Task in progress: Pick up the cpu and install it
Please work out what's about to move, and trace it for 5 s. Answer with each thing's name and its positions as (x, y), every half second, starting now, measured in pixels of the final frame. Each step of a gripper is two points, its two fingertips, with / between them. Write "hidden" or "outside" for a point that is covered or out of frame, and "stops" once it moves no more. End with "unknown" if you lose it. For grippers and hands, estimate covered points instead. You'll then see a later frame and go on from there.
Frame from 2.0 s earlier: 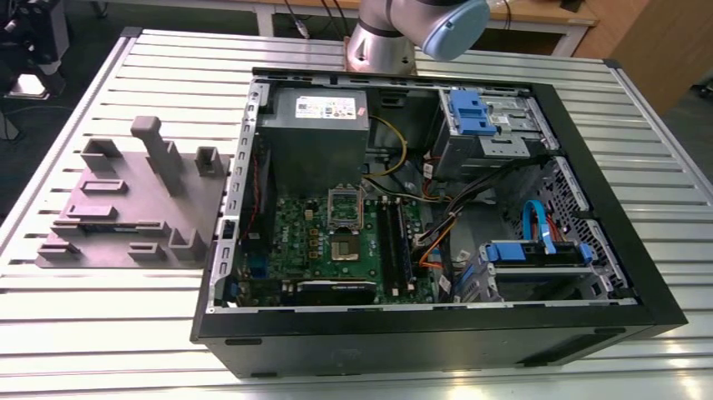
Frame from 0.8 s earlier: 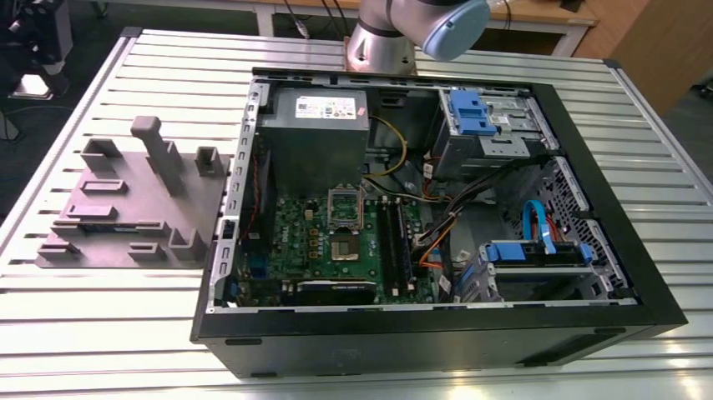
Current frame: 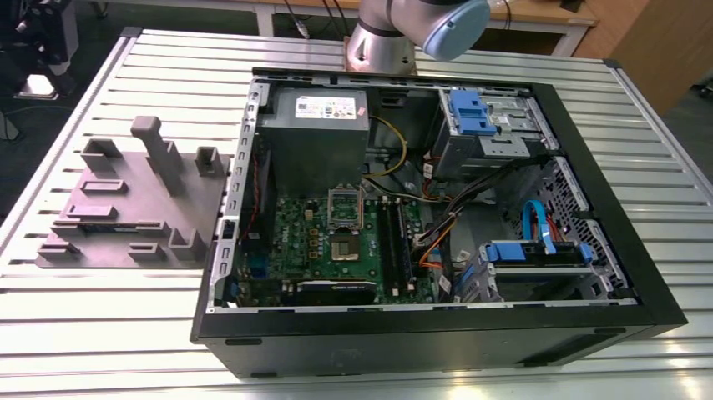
square silver CPU chip: (37, 87) (39, 87) (41, 87) (43, 88) (45, 88) (47, 88) (49, 88) (51, 88) (53, 88) stops
gripper: (66, 100)/(27, 99) (69, 100)/(29, 100) (69, 100)/(30, 100) (71, 100)/(32, 100) (74, 100)/(35, 100) (75, 100)/(36, 100) (75, 100)/(36, 100) (78, 100)/(39, 100) (81, 100)/(42, 100) stops

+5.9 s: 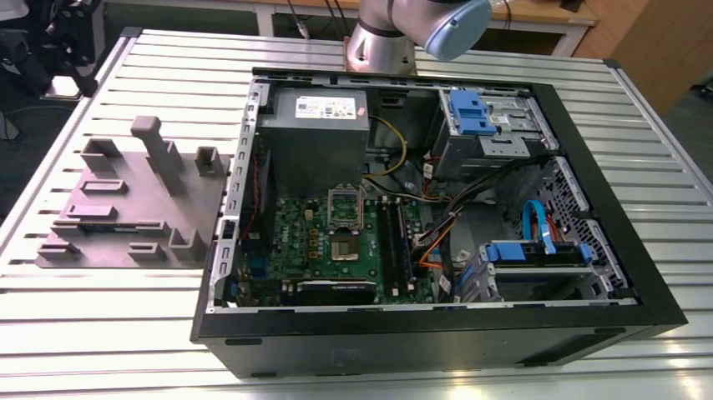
square silver CPU chip: (61, 88) (64, 88) (66, 88) (69, 88) (71, 88) (74, 88) (76, 88) (78, 88) (81, 88) stops
gripper: (90, 100)/(51, 100) (92, 100)/(53, 100) (94, 100)/(55, 100) (97, 100)/(58, 100) (99, 101)/(61, 100) (101, 101)/(63, 100) (104, 101)/(65, 100) (106, 101)/(67, 100) (107, 101)/(69, 100) stops

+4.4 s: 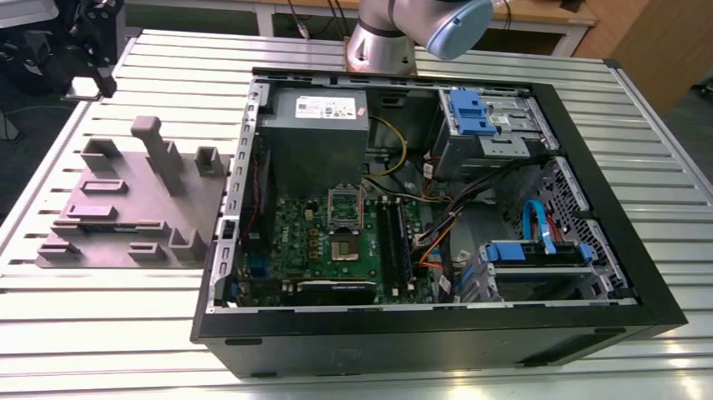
square silver CPU chip: (82, 89) (85, 89) (86, 89) (88, 89) (90, 89) (92, 89) (95, 89) (97, 89) stops
gripper: (109, 101)/(70, 100) (111, 101)/(72, 100) (112, 101)/(74, 100) (114, 101)/(76, 100) (117, 101)/(78, 100) (119, 101)/(81, 100) (121, 101)/(83, 100) (123, 101)/(85, 100) stops

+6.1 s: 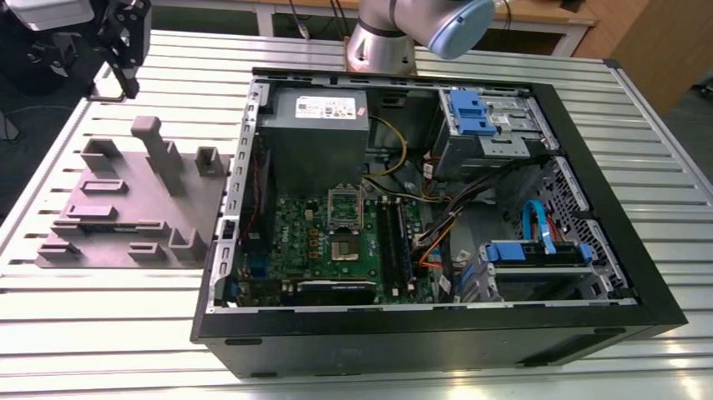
square silver CPU chip: (107, 90) (109, 90) (111, 90) (113, 90) (115, 90) (117, 90) (119, 90) (120, 90) (122, 90) stops
gripper: (132, 101)/(94, 101) (134, 101)/(96, 101) (136, 101)/(98, 101) (138, 101)/(100, 101) (140, 101)/(102, 101) (141, 101)/(104, 101) (143, 101)/(105, 101) (145, 101)/(107, 101) stops

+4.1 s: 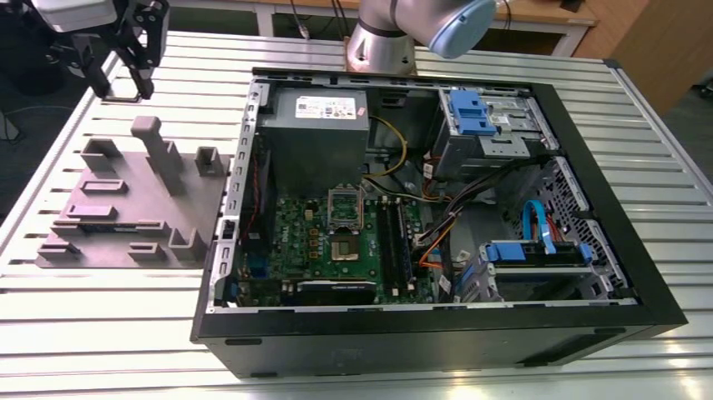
square silver CPU chip: (123, 90) (125, 90) (127, 90) (128, 90) (130, 90) (132, 90) (134, 90) (137, 91) stops
gripper: (147, 101)/(109, 101) (148, 101)/(111, 101) (150, 101)/(113, 101) (152, 102)/(115, 101) (154, 102)/(116, 101) (156, 102)/(118, 101) (158, 102)/(120, 101) (160, 102)/(122, 101) (162, 102)/(125, 101) stops

